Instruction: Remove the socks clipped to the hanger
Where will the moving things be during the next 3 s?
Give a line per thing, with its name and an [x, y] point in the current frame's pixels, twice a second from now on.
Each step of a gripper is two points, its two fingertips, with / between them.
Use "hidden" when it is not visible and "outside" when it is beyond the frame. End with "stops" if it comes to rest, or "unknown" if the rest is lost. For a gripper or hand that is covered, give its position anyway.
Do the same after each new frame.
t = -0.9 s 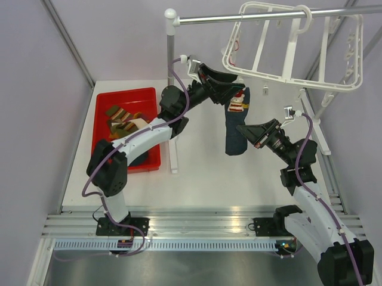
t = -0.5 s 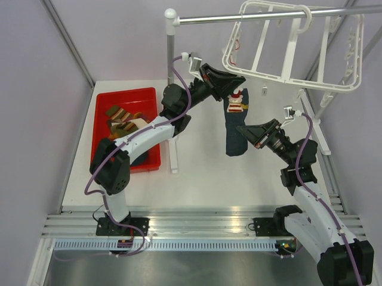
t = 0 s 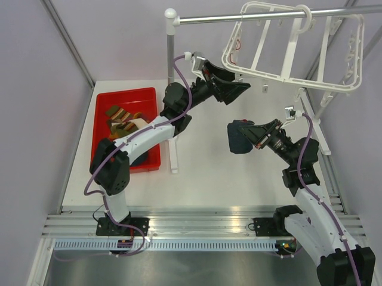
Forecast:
dark blue Christmas sock: [241, 136] [241, 141] [207, 158] [150, 143] [142, 137] [143, 139] [144, 141]
robot's left gripper: [242, 73]/[250, 84] [226, 95]/[234, 107] [173, 121]/[186, 131] [146, 139]/[160, 150] [143, 144]/[156, 154] [143, 145]/[157, 155] [149, 147]/[164, 156]
robot's right gripper: [240, 126]/[240, 126] [241, 129]/[241, 129] [203, 148]/[203, 148] [147, 132]/[147, 132] [129, 134]/[144, 128] [158, 143]/[176, 135] [206, 151]/[225, 147]

